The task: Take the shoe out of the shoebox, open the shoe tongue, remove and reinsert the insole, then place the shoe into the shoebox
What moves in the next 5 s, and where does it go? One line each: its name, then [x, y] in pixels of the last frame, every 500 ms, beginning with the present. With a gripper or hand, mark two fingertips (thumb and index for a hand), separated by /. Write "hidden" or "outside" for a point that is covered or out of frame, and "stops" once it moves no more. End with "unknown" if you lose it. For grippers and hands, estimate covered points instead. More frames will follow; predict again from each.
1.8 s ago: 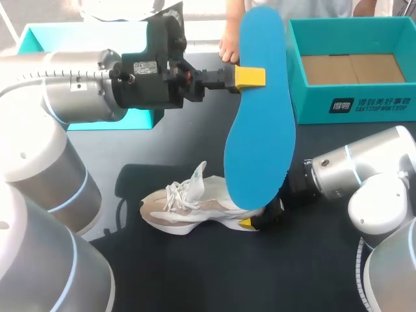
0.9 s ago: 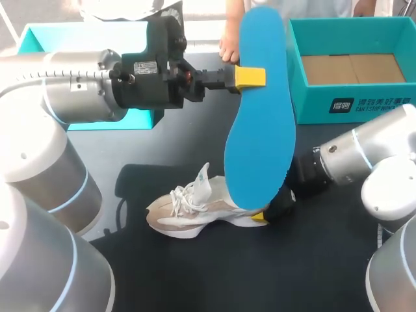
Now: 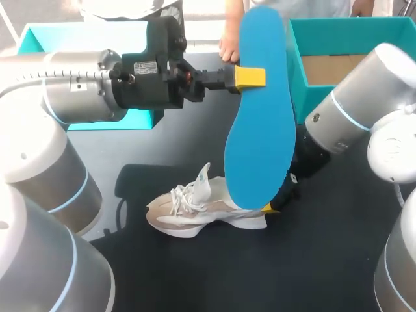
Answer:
white and beige sneaker: [208, 206] [208, 206] [208, 206] [208, 206] [208, 206] [208, 206] [208, 206] [208, 205] [208, 204] [204, 195] [202, 181]
human hand on the left: [241, 55]/[234, 62] [241, 55]/[234, 62] [241, 55]/[234, 62] [241, 55]/[234, 62] [241, 43]/[234, 56] [242, 31]/[235, 50] [240, 50]/[231, 60] [239, 57]/[229, 64] stops
human hand on the right: [353, 21]/[359, 29] [351, 21]/[357, 29] [350, 22]/[356, 30] [352, 22]/[358, 30] [355, 21]/[361, 29] [358, 19]/[364, 28] [376, 23]/[383, 31] outside outside outside outside
robot's right gripper: [264, 213]/[258, 184] [265, 203]/[258, 173] [258, 204]/[254, 173] [254, 201]/[251, 170] [249, 203]/[246, 172] [245, 201]/[243, 170] [237, 202]/[237, 172] [231, 196]/[230, 177] [228, 197]/[228, 193] [226, 193]/[226, 193] [226, 189]/[227, 189]

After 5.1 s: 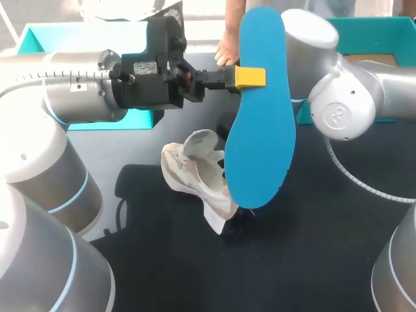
white and beige sneaker: [202, 179] [207, 185] [211, 192] [213, 197] [211, 200] stops
human hand on the left: [239, 57]/[229, 64] [239, 57]/[229, 64] [239, 57]/[229, 64] [239, 57]/[229, 64] [239, 57]/[229, 64] [239, 57]/[229, 64] [239, 57]/[229, 64] [239, 57]/[229, 64] [239, 57]/[229, 64] [255, 52]/[245, 61] [274, 45]/[265, 57]
robot's right gripper: [227, 190]/[228, 190] [233, 199]/[234, 199] [234, 208]/[235, 208] [229, 211]/[230, 211] [227, 216]/[230, 216] [212, 200]/[238, 206] [225, 193]/[255, 202] [218, 174]/[245, 187] [243, 152]/[260, 172] [269, 128]/[273, 155] [269, 121]/[271, 148]

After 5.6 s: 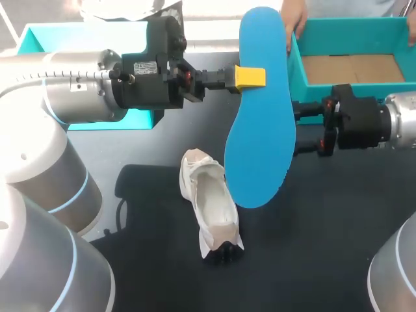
blue and black insole: [261, 114] [256, 123] [229, 117] [207, 107] [198, 113] [190, 122] [193, 143] [206, 152] [217, 150] [228, 145] [237, 146]
human hand on the right: [411, 44]/[415, 48] [379, 55]/[389, 69] [373, 58]/[379, 71] outside [394, 16]/[402, 27] [365, 40]/[387, 33] outside outside outside outside outside
robot's left gripper: [265, 80]/[265, 79] [266, 106]/[266, 106] [233, 115]/[233, 116] [205, 110]/[205, 113] [200, 117]/[200, 120] [191, 131]/[191, 133] [196, 153]/[196, 154] [204, 166]/[204, 167] [226, 162]/[226, 163] [236, 158]/[235, 159] [215, 147]/[211, 161]
robot's right gripper: [270, 121]/[271, 148] [270, 121]/[271, 148] [270, 121]/[271, 148] [270, 121]/[271, 148] [269, 121]/[270, 148] [269, 121]/[271, 148] [269, 120]/[270, 147] [251, 120]/[252, 147] [230, 122]/[232, 138] [229, 129]/[229, 130] [236, 134]/[236, 136]

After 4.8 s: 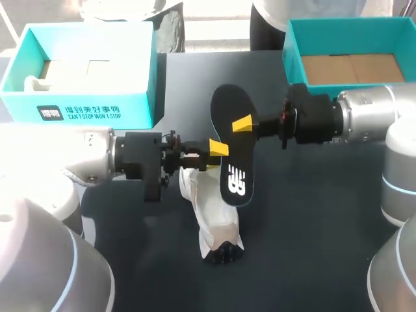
blue and black insole: [235, 142] [241, 152] [240, 155] [239, 159] [237, 159] [236, 160] [237, 159] [240, 158] [243, 156] [242, 153] [241, 150]
robot's left gripper: [228, 155]/[226, 162] [205, 126]/[196, 152] [213, 116]/[189, 145] [236, 110]/[204, 137] [252, 115]/[210, 130] [258, 108]/[212, 119] [258, 113]/[213, 117] [263, 112]/[217, 117] [243, 102]/[196, 112] [226, 96]/[184, 113] [216, 94]/[183, 120]
robot's right gripper: [232, 132]/[232, 133] [239, 141]/[239, 142] [238, 144]/[238, 145] [236, 147]/[236, 148] [235, 148]/[235, 150] [234, 149]/[234, 150] [234, 147]/[234, 148] [237, 148]/[237, 149] [241, 145]/[241, 146] [243, 143]/[243, 144] [239, 136]/[239, 137]

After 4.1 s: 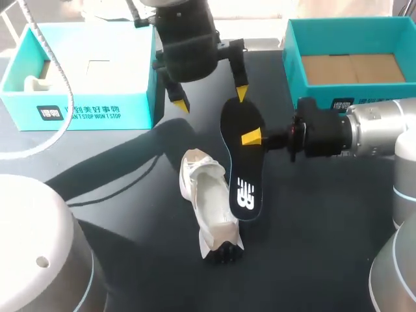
blue and black insole: [243, 156] [242, 153] [241, 150] [239, 148] [236, 147] [233, 146] [229, 147] [229, 147] [226, 150] [218, 154] [208, 158]
robot's left gripper: [238, 101]/[191, 112] [225, 95]/[185, 114] [212, 91]/[181, 119] [191, 93]/[170, 124] [206, 103]/[201, 125] [219, 109]/[219, 126] [234, 112]/[234, 125] [235, 121]/[236, 131] [234, 126]/[234, 128] [224, 136]/[224, 139] [217, 136]/[217, 139]
robot's right gripper: [241, 145]/[242, 146] [242, 142]/[242, 143] [239, 135]/[239, 136] [239, 137]/[239, 138] [233, 136]/[233, 137] [230, 135]/[230, 136] [227, 135]/[227, 136] [228, 135]/[228, 136] [229, 133]/[230, 139] [253, 126]/[256, 141] [258, 131]/[264, 133]

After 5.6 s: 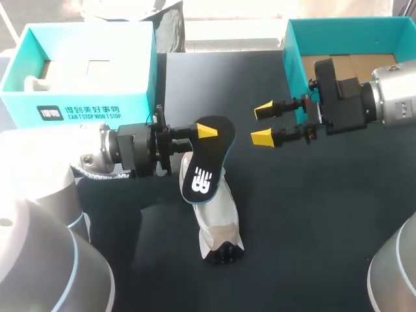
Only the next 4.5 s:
blue and black insole: [208, 159] [200, 158] [182, 202] [188, 235] [200, 233] [212, 228] [214, 228] [215, 228] [222, 226] [220, 222]
robot's left gripper: [217, 136]/[217, 139] [211, 142]/[212, 145] [199, 185]/[199, 188] [198, 215]/[199, 218] [208, 214]/[209, 217] [220, 211]/[220, 214] [219, 210]/[219, 212] [222, 212]/[222, 215] [228, 212]/[229, 215] [225, 211]/[225, 213]
robot's right gripper: [252, 141]/[255, 119] [265, 155]/[265, 119] [260, 191]/[256, 151] [250, 216]/[246, 178] [246, 218]/[240, 182] [247, 217]/[241, 181] [240, 218]/[233, 182] [236, 219]/[229, 184] stops

